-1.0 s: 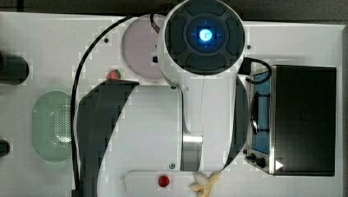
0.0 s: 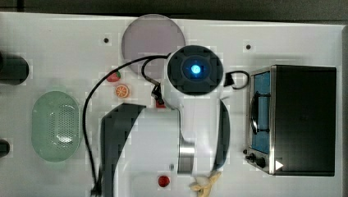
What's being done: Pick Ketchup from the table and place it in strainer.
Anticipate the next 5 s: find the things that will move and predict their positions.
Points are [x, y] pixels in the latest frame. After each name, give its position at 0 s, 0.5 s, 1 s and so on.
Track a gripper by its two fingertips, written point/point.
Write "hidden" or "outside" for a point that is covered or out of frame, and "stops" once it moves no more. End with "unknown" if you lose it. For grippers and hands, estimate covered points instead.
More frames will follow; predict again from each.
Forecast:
red ketchup bottle: [163, 116] [163, 116] [163, 116] [163, 116] [163, 117] [164, 116] hidden [121, 101] [88, 110] [53, 121] [58, 127]
gripper: [194, 114]/[165, 100] [187, 116]/[162, 116] [182, 110]/[158, 112] [178, 118]/[156, 120] [175, 123]/[159, 125] [178, 122]/[161, 124] [177, 110]/[156, 112] [136, 110]/[113, 113] [79, 124]/[57, 126] [50, 130]/[29, 130] [67, 136]/[40, 133]

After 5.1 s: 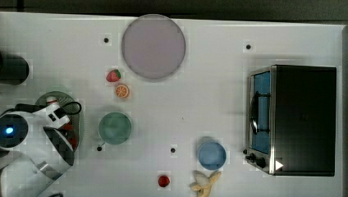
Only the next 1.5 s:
gripper: [65, 133]/[38, 130] [76, 104]/[45, 95] [160, 95]/[134, 72] [207, 111]/[184, 80]

